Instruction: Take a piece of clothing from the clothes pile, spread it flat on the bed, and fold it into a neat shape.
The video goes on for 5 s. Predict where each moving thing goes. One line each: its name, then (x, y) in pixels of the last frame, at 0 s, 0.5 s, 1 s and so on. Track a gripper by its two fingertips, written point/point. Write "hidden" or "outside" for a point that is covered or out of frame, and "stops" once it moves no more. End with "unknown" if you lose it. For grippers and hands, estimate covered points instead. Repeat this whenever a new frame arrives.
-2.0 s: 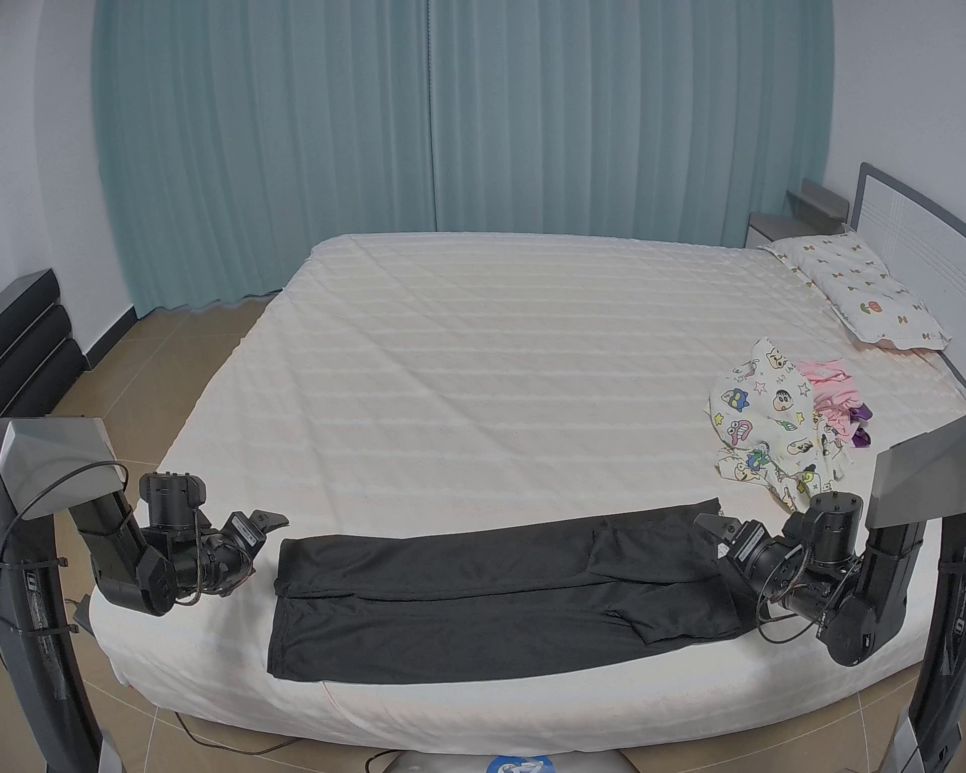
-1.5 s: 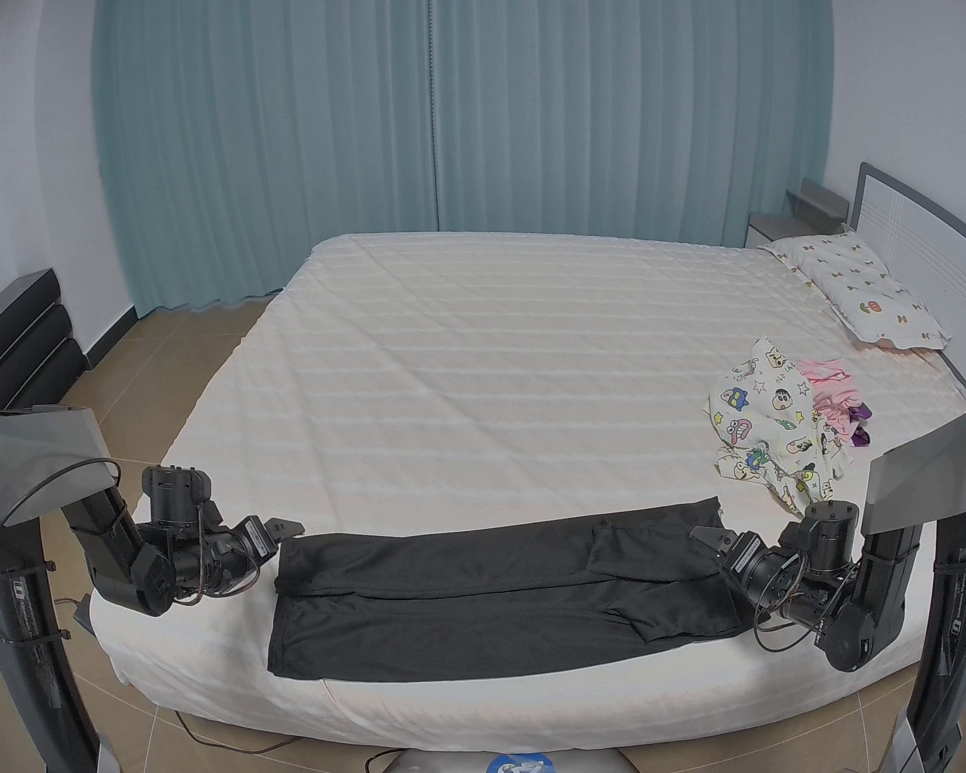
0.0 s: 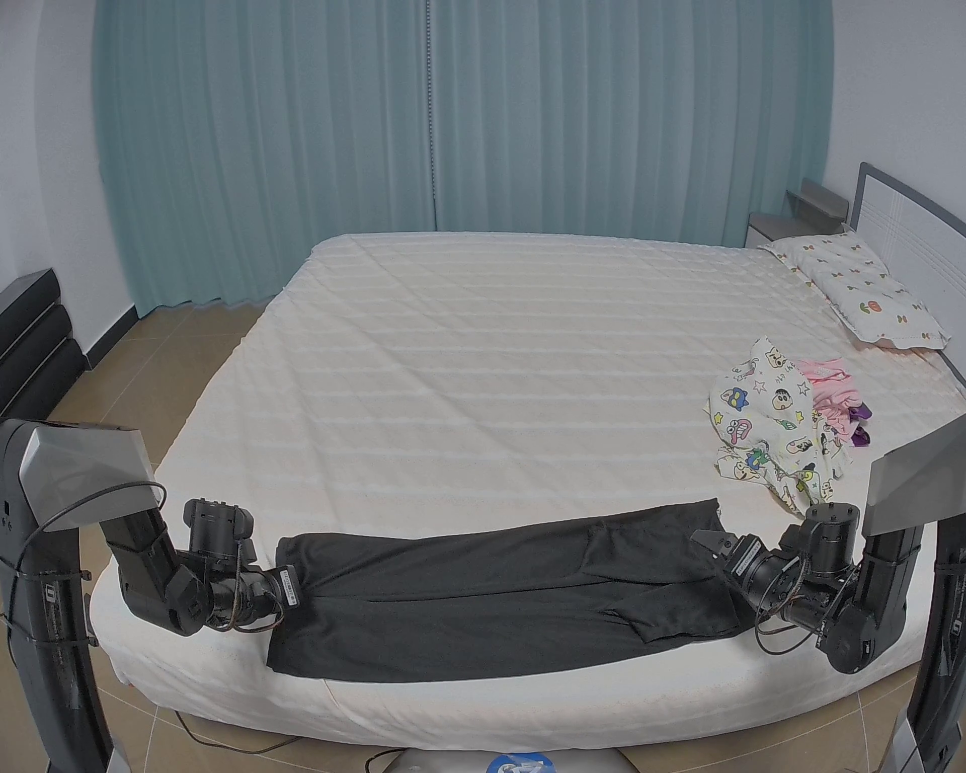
black trousers: (513, 596) (511, 593) (509, 588) (508, 576) stops
robot's left gripper: (291, 590)/(295, 589) (283, 582)/(287, 580) (285, 578)/(288, 576) (288, 557)/(291, 555) (297, 562)/(301, 560) (267, 579)/(320, 553) (272, 565)/(324, 538) (306, 569)/(326, 560) (305, 554)/(309, 552) (313, 542)/(318, 540) (350, 539)/(356, 537)

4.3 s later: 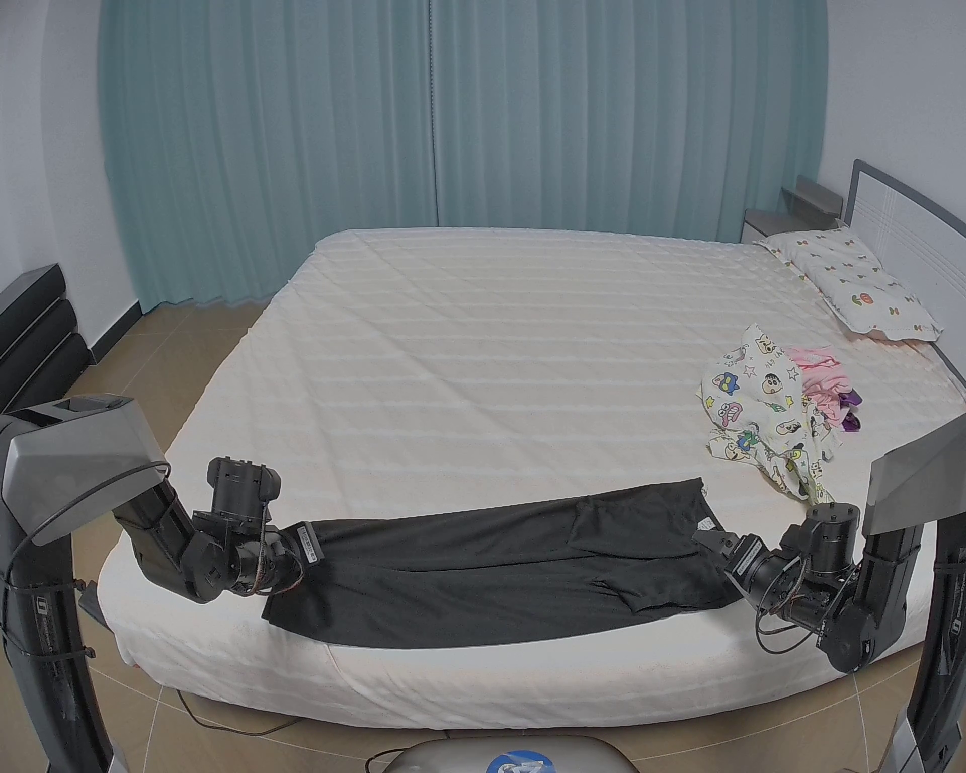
black trousers: (506, 571) (510, 571) (504, 571) (480, 571) (436, 568) (395, 567) (387, 570) (388, 569) (388, 571) (390, 572) (416, 573)
robot's left gripper: (308, 550)/(313, 548) (335, 548)/(341, 546) (366, 538)/(372, 536) (404, 521)/(410, 520) (443, 514)/(449, 513) (449, 514)/(458, 511) (429, 506)/(492, 471) (406, 491)/(456, 431) (424, 475)/(470, 415) (354, 539)/(393, 478) (318, 538)/(348, 474)
robot's right gripper: (699, 532)/(730, 571) (698, 532)/(729, 571) (697, 531)/(729, 570) (696, 532)/(728, 571) (696, 535)/(728, 574) (692, 541)/(724, 579) (690, 544)/(724, 582) (690, 547)/(723, 585) (689, 552)/(722, 589) (667, 537)/(705, 569) (607, 511)/(658, 536)

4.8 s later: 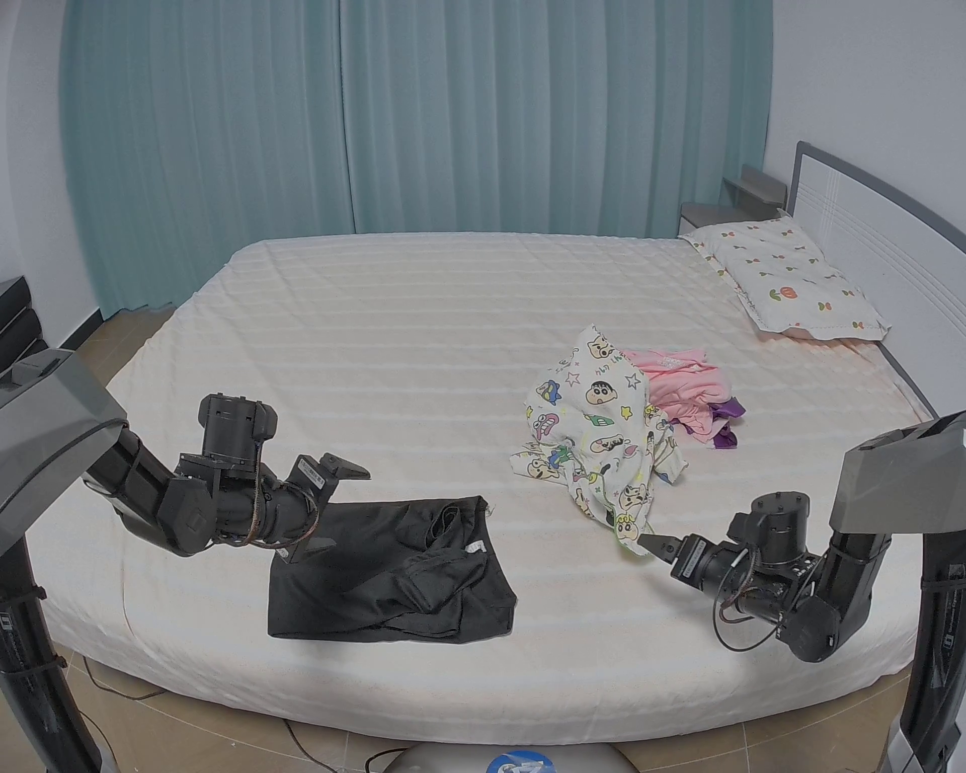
black trousers: (391, 572) (454, 574) (517, 575) (540, 583) stops
robot's left gripper: (331, 539)/(363, 475) (304, 538)/(331, 474) (296, 540)/(321, 476) (298, 535)/(319, 470) (299, 539)/(320, 474) stops
robot's right gripper: (635, 532)/(682, 557) (554, 490)/(609, 513) (529, 496)/(586, 521) (532, 512)/(590, 535) (543, 525)/(601, 547) (557, 534)/(578, 541) (607, 501)/(609, 503) (636, 493)/(639, 494) (623, 484)/(669, 517) (563, 530)/(628, 536) (581, 549)/(597, 548)

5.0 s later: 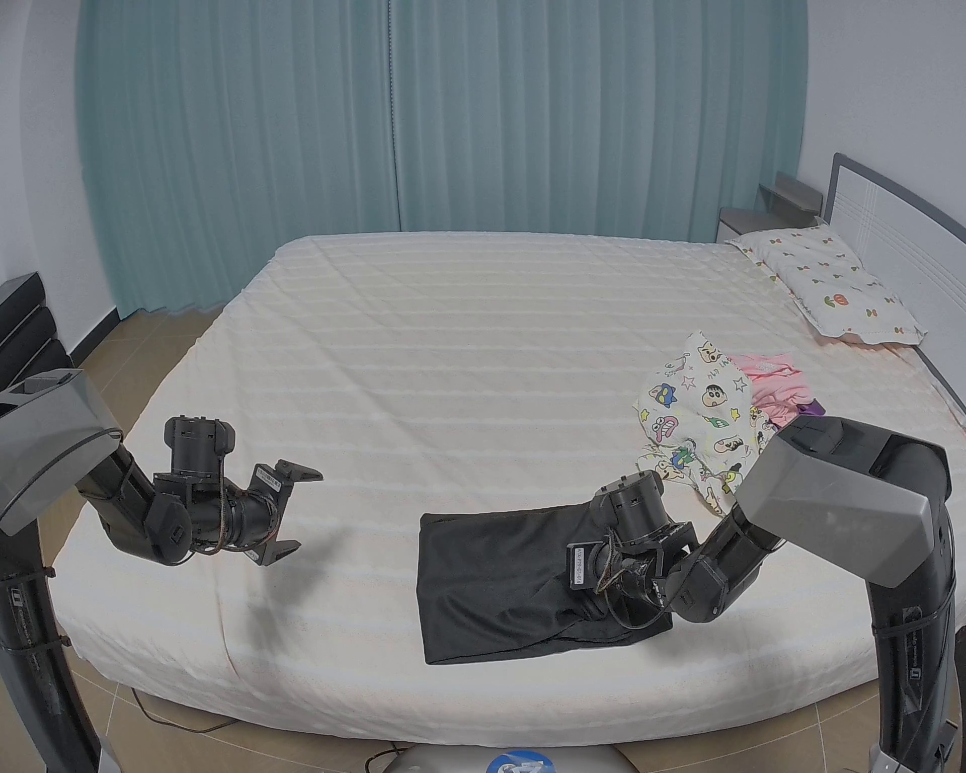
robot's right gripper: (581, 549)/(597, 548) (629, 553)/(633, 553) (581, 529)/(645, 536) (554, 556)/(616, 557) (601, 558)/(604, 558) (648, 570)/(652, 571) (689, 588)/(692, 589) (660, 560)/(716, 573) (643, 571)/(695, 586) (682, 601)/(685, 602) (656, 544)/(706, 564)

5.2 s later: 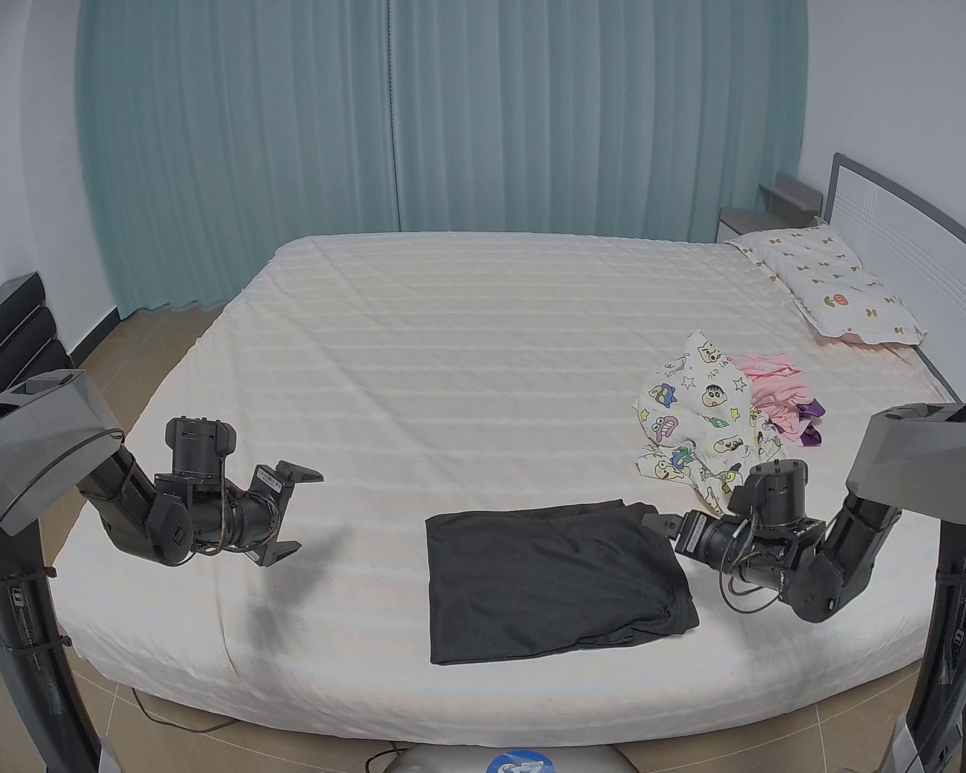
robot's right gripper: (646, 507)/(695, 530) (608, 488)/(655, 511) (615, 481)/(658, 509) (638, 491)/(641, 493) (653, 488)/(656, 489) (641, 474)/(677, 506) (641, 487)/(649, 495) (657, 486)/(659, 488) (647, 473)/(674, 502) (656, 499)/(695, 533) (662, 576)/(703, 593)

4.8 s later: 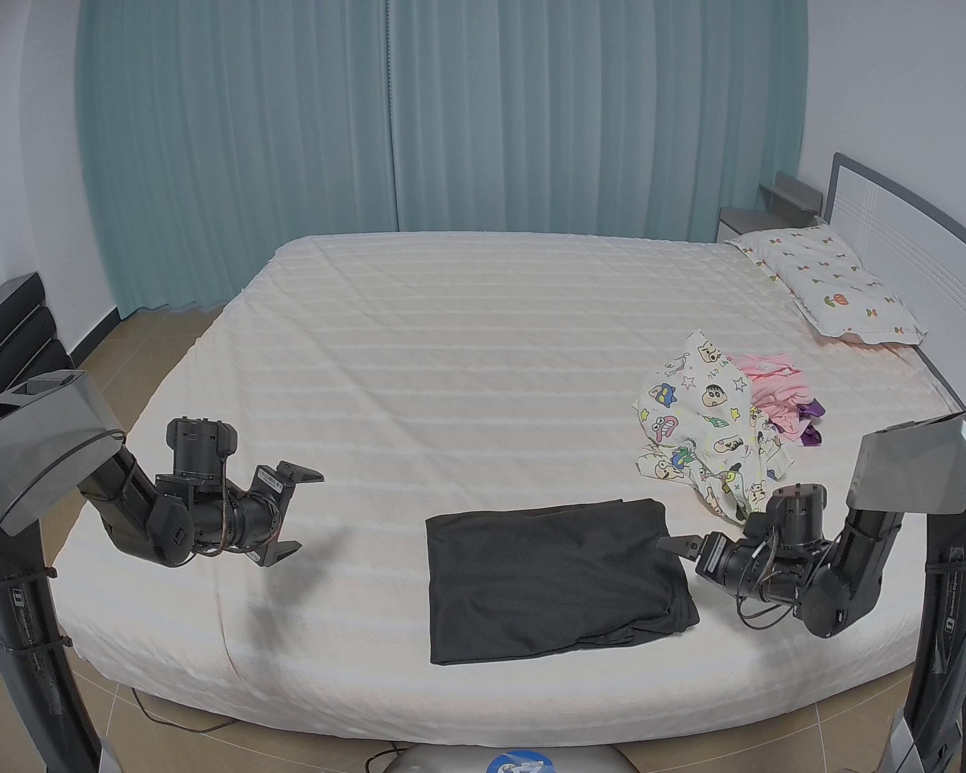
black trousers: (557, 580) (557, 580) (558, 580) (560, 581) (560, 580) (557, 574) (549, 563) (511, 560) (485, 566) stops
robot's left gripper: (301, 542)/(322, 478) (301, 543)/(323, 479) (301, 541)/(322, 478) (301, 541)/(322, 478) (310, 546)/(336, 486) (317, 556)/(345, 497) (334, 552)/(364, 493) (353, 556)/(394, 507) (337, 555)/(390, 532) (356, 573)/(408, 552) (391, 558)/(406, 551)
robot's right gripper: (662, 544)/(701, 569) (658, 593)/(698, 604) (685, 612)/(687, 612) (692, 614)/(697, 615) (672, 595)/(715, 606) (672, 583)/(712, 600) (676, 554)/(710, 580) (684, 538)/(713, 569) stops

